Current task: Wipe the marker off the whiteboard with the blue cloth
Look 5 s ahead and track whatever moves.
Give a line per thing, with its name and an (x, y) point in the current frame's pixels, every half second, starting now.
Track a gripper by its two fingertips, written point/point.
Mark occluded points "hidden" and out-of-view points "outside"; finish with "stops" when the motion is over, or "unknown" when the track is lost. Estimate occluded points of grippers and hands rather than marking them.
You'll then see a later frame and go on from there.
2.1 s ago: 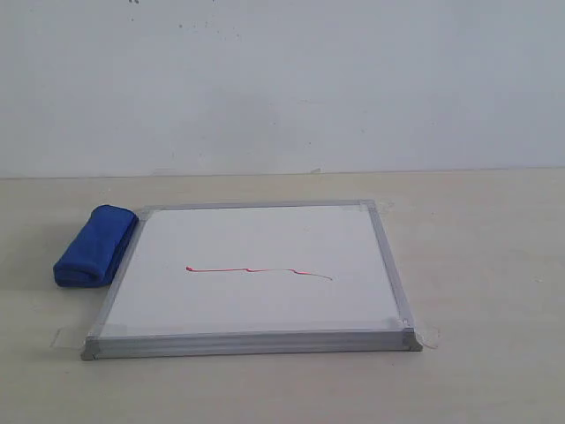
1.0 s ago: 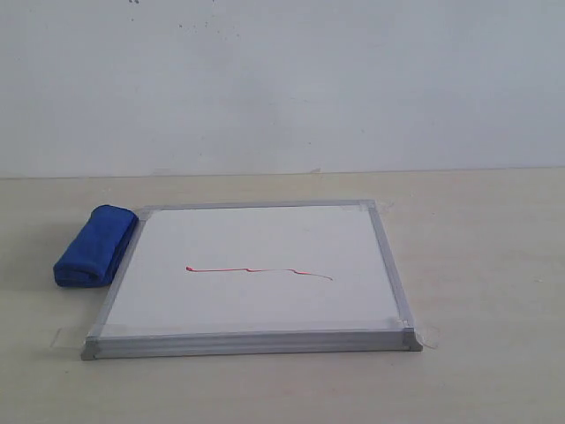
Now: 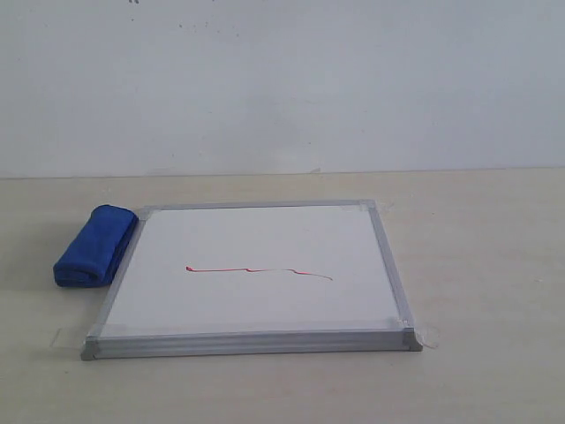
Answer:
blue folded cloth: (96, 246) (96, 246) (96, 246) (96, 246) (96, 246) (96, 246) (94, 243) (110, 240) (147, 236) (166, 249) (168, 251)
robot's left gripper: outside outside/(2, 72) (57, 188)/(61, 188) (63, 185)/(101, 188) (78, 208)/(123, 214) (78, 243)/(124, 252) (96, 243)/(113, 246) (76, 206)/(94, 210) (142, 234)/(158, 241) (169, 256)/(185, 263) (198, 257)/(213, 264)

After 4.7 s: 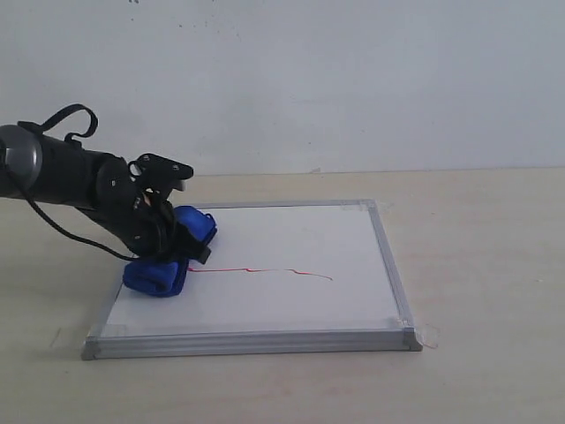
blue folded cloth: (169, 252) (167, 251) (154, 249) (188, 261) (187, 264) (221, 276) (222, 278) (199, 274) (210, 271) (219, 267) (223, 261)
robot's left gripper: (175, 253)/(190, 259) (228, 267)/(242, 276) (142, 251)/(157, 256) (209, 265)/(223, 273) (157, 260)/(173, 264) (224, 275)/(238, 282) (241, 283)/(254, 290) (218, 281)/(232, 286) (200, 255)/(215, 257) (190, 250)/(205, 252) (256, 256)/(271, 260)

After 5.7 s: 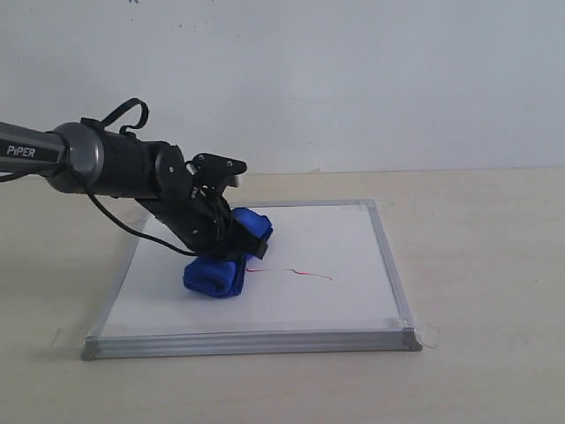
blue folded cloth: (228, 254) (252, 264) (226, 261) (206, 257) (212, 258) (225, 260) (241, 265) (269, 281) (292, 284) (307, 284) (287, 268)
robot's left gripper: (232, 253)/(247, 259) (254, 264)/(269, 271) (234, 265)/(248, 272) (204, 259)/(220, 264) (248, 265)/(263, 272) (282, 277)/(297, 287) (267, 276)/(280, 287) (276, 281)/(291, 290) (259, 282)/(274, 287) (299, 277)/(314, 286) (316, 274)/(330, 284)

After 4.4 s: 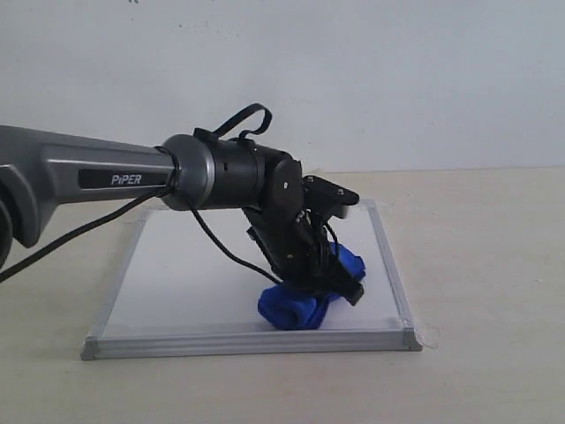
blue folded cloth: (311, 287) (291, 272) (268, 251) (262, 252) (271, 259) (308, 271) (284, 266) (323, 264) (391, 244) (431, 226) (429, 237)
robot's left gripper: (316, 292)/(331, 302) (298, 268)/(312, 276) (272, 252)/(287, 258) (337, 275)/(352, 285) (278, 261)/(292, 269) (280, 262)/(295, 269) (352, 287)/(367, 298) (324, 265)/(340, 270) (406, 227)/(424, 222) (437, 214)/(455, 204) (435, 220)/(451, 210)

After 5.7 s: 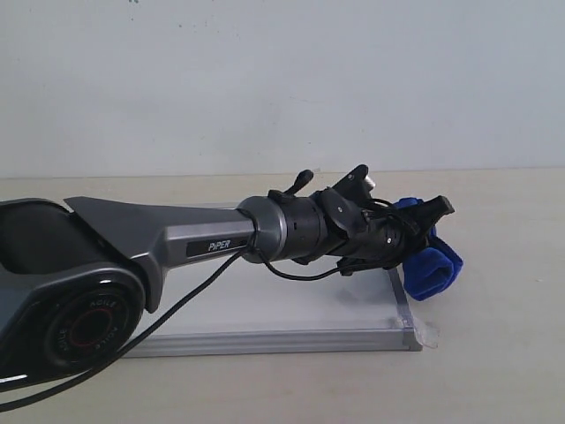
blue folded cloth: (426, 253) (425, 253) (424, 254) (428, 257) (434, 262) (439, 265) (445, 269) (425, 264) (462, 282) stops
robot's left gripper: (425, 248)/(440, 238) (422, 250)/(437, 241) (422, 250)/(437, 241) (420, 253)/(441, 241) (417, 262)/(451, 243) (412, 266)/(462, 239) (412, 268)/(461, 243) (392, 264)/(440, 242) (392, 244)/(442, 223) (397, 241)/(449, 225) (413, 260)/(471, 262)

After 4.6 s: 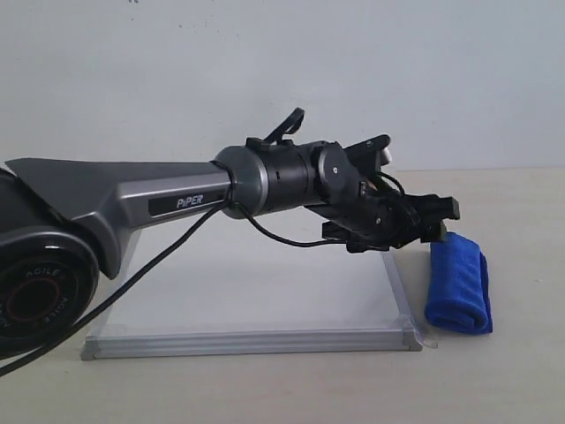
blue folded cloth: (459, 284) (459, 284) (459, 284) (458, 284) (454, 281) (449, 276) (443, 272) (427, 265) stops
robot's left gripper: (398, 245)/(453, 235) (415, 269)/(473, 272) (437, 278)/(471, 279) (440, 282)/(466, 283) (451, 282)/(455, 282) (451, 275)/(455, 275) (441, 261)/(445, 260) (419, 257)/(423, 255) (423, 256)/(426, 254) (405, 274)/(441, 256) (397, 264)/(443, 249)

